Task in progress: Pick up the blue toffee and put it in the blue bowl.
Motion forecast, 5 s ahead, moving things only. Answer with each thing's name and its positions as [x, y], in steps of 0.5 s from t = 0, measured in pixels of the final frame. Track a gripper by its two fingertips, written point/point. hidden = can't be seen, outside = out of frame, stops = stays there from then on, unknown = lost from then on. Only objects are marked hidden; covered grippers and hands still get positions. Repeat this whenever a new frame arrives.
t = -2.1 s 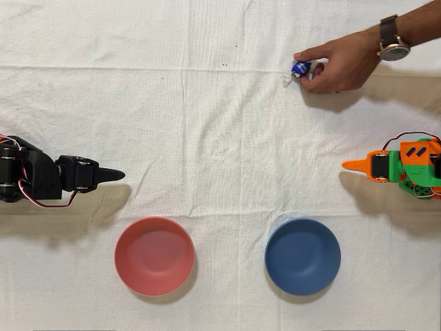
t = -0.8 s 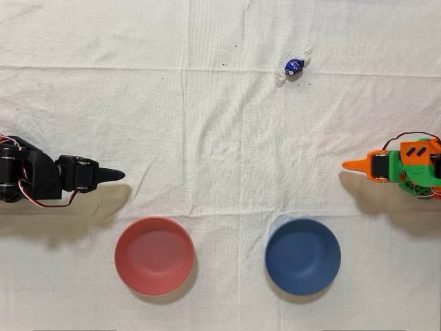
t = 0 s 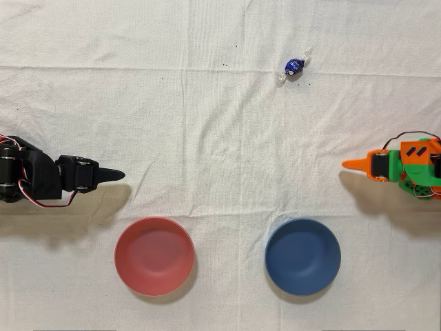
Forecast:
gripper: [336, 165]/[336, 165] [336, 158]/[336, 158] [336, 133]/[336, 133] [337, 95]/[337, 95] [319, 69]/[324, 78] [311, 63]/[323, 83] [301, 65]/[315, 84] [291, 63]/[306, 82] [287, 64]/[300, 80] [283, 66]/[291, 75] [283, 66]/[290, 73]

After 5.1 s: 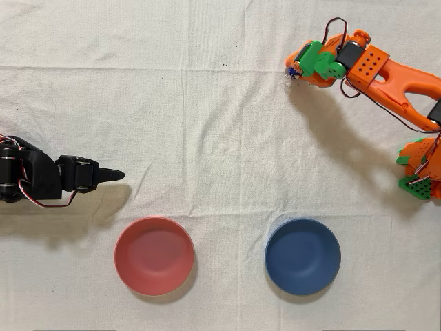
blue wrapped toffee: [296, 70] [304, 88] [312, 105] [314, 142] [318, 189] [323, 237] [311, 257] [288, 258] stops
gripper: [283, 66]/[290, 73] [297, 78]/[305, 84] [301, 98]/[309, 103] [298, 144]/[306, 145] [304, 200]/[310, 196] [313, 250]/[318, 244] [303, 271]/[308, 265] [300, 281]/[313, 263] [297, 270]/[318, 246] [304, 235]/[319, 222] [330, 181]/[332, 179]

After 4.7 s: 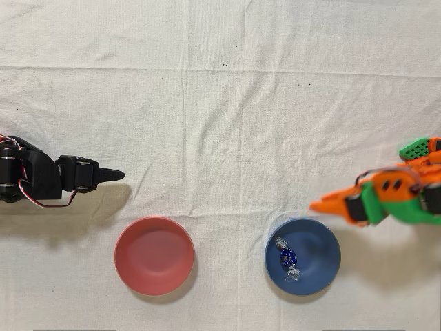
gripper: [311, 208]/[319, 202] [341, 177]/[341, 177] [346, 172]/[346, 172] [335, 167]/[335, 167] stops

